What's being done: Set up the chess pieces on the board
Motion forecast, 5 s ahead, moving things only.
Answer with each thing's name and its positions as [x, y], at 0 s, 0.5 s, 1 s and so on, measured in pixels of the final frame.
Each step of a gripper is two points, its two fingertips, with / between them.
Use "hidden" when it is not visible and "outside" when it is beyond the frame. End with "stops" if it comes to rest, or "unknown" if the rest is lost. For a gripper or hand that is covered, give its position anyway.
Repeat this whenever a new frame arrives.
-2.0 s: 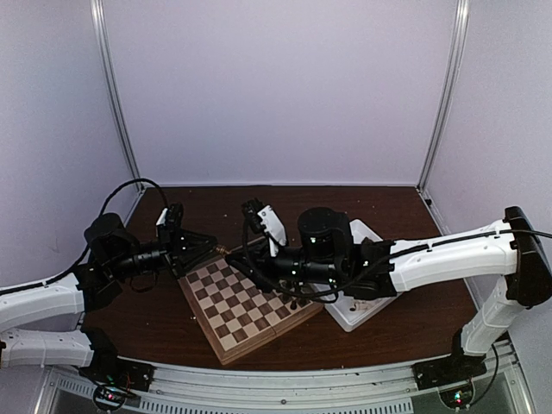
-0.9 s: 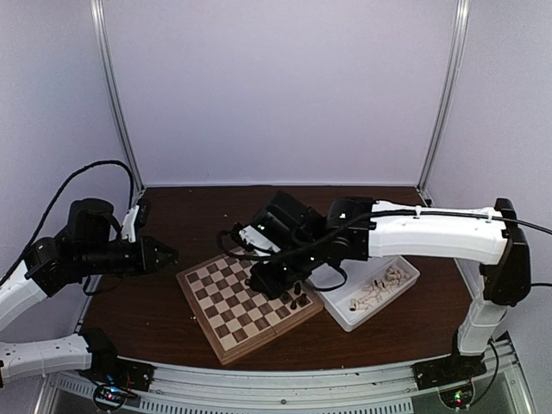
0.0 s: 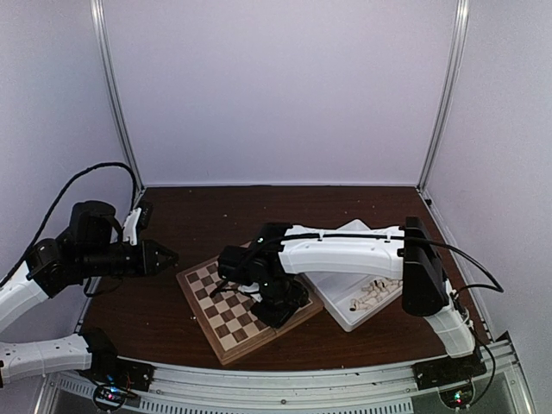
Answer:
dark chess rook: [175, 264] [175, 264] [176, 266] [187, 280] [202, 298] [203, 296] stops
robot's left gripper: [175, 258]/[177, 257] [175, 258]/[177, 257] [175, 259]/[177, 258] [189, 275]/[192, 275] [204, 292]/[207, 293] [206, 290]/[209, 290] stops
robot's right gripper: [281, 323]/[284, 320] [277, 323]/[284, 316] [270, 319]/[281, 307] [274, 307]/[286, 298] [274, 313]/[286, 305] [272, 317]/[282, 309] [274, 320]/[281, 314] [274, 317]/[277, 314] [261, 286]/[264, 284] [255, 256]/[257, 254] [256, 252]/[258, 250]

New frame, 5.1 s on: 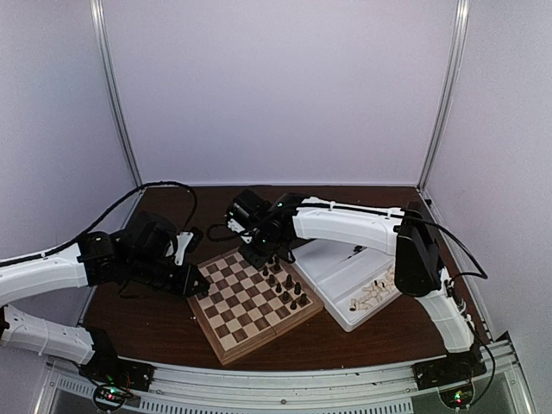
dark chess rook: [204, 293] [204, 292] [204, 292] [204, 292] [206, 295] [216, 296] hidden hidden hidden [238, 301] [238, 301]
robot's left gripper: [205, 285]/[208, 286] [206, 284]/[209, 285] [206, 285]/[208, 285] [205, 285]/[208, 285] [206, 286]/[209, 287] [223, 290]/[226, 292] [239, 294]/[241, 296] [241, 294]/[245, 297] [236, 289]/[249, 296] [224, 280]/[244, 288] [223, 289]/[240, 296]
robot's right gripper: [256, 255]/[258, 253] [260, 258]/[261, 256] [260, 262]/[263, 259] [258, 262]/[264, 256] [257, 245]/[263, 239] [294, 250]/[301, 245] [346, 258]/[353, 253] [347, 257]/[355, 252] [350, 257]/[359, 252] [351, 258]/[359, 252] [356, 267]/[365, 261]

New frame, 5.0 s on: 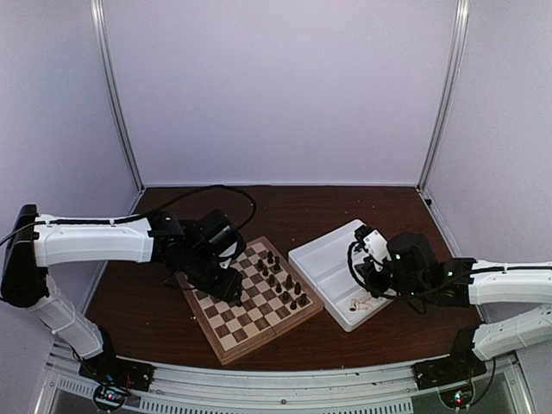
dark chess rook: [238, 301] [238, 301] [238, 301] [236, 300] [243, 266] [255, 246] [259, 242] stops
robot's left gripper: [223, 289]/[240, 296] [231, 291]/[244, 296] [233, 298]/[243, 302] [234, 297]/[238, 299] [241, 266]/[245, 267] [251, 243]/[255, 244] [258, 241]/[261, 242] [260, 238]/[262, 240] [258, 241]/[261, 242] [257, 242]/[261, 244] [254, 235]/[267, 240]

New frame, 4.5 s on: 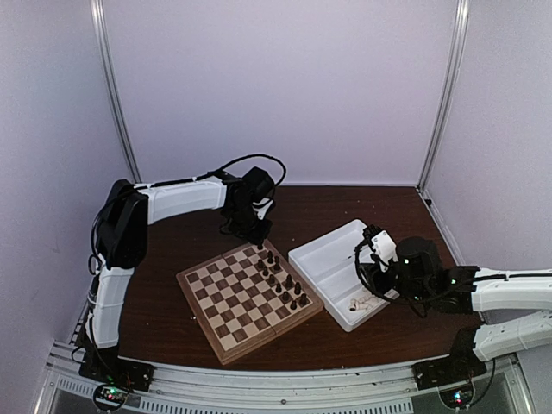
tall dark chess piece: [361, 247] [361, 247] [361, 247] [361, 247] [361, 247] [361, 247] [361, 247] [359, 246] [356, 245] [354, 234] [326, 239]
dark chess knight: hidden hidden [368, 241] [368, 241] [368, 241] [368, 241] [368, 241] hidden hidden [350, 242] hidden
robot's left gripper: [257, 242]/[262, 244] [253, 234]/[267, 239] [224, 219]/[238, 224] [196, 243]/[209, 248] [189, 249]/[202, 253] [177, 251]/[191, 256] [173, 247]/[187, 253] [173, 248]/[188, 254] [172, 247]/[187, 253] [176, 249]/[190, 255] [189, 255]/[202, 260]
robot's right gripper: [358, 266]/[371, 257] [359, 266]/[372, 257] [368, 224]/[381, 222] [362, 223]/[374, 225] [360, 235]/[371, 239] [359, 236]/[368, 239] [357, 241]/[367, 245] [355, 244]/[362, 247] [354, 244]/[358, 246] [353, 230]/[357, 233] [321, 236]/[325, 237]

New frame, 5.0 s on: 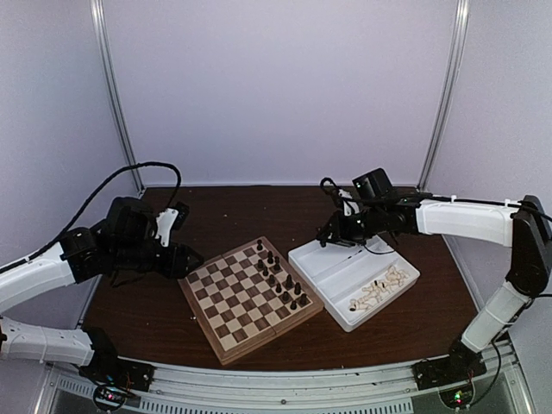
tall dark chess piece: [323, 240] [283, 257] [242, 275] [229, 279] [227, 276] [226, 263] [226, 247] [224, 232] [221, 223] stops
robot's left gripper: [190, 256]/[203, 260] [208, 263]/[221, 260] [217, 271]/[225, 261] [222, 274]/[228, 264] [227, 273]/[230, 267] [225, 272]/[227, 268] [223, 258]/[224, 254] [218, 229]/[216, 224] [216, 220]/[213, 214] stops
robot's right gripper: [318, 238]/[321, 239] [262, 276]/[265, 273] [234, 284]/[237, 280] [228, 285]/[231, 281] [228, 282]/[231, 278] [226, 279]/[232, 272] [230, 280]/[243, 265] [220, 249]/[238, 235] [217, 230]/[233, 221] [217, 228]/[228, 222] [221, 221]/[227, 218]

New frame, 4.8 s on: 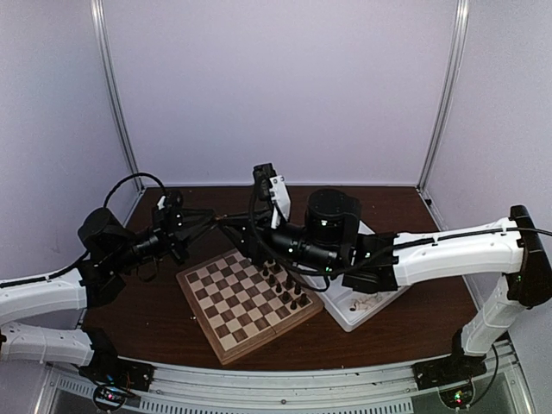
tall dark chess piece: [220, 218] [220, 221] [233, 221] [267, 224] [284, 244] [281, 259] [282, 267] stops
robot's left gripper: [217, 219]/[214, 213] [217, 219]/[214, 214] [219, 231]/[209, 209] [179, 242]/[186, 226] [170, 256]/[186, 247] [169, 255]/[186, 247] [170, 256]/[188, 249] stops
robot's right gripper: [219, 222]/[228, 218] [222, 223]/[227, 221] [231, 226]/[236, 224] [276, 218]/[281, 217] [287, 248]/[291, 245] [284, 259]/[288, 255] [285, 268]/[289, 265] [285, 270]/[289, 266] [284, 270]/[288, 266] [282, 269]/[290, 261] [312, 233]/[323, 225]

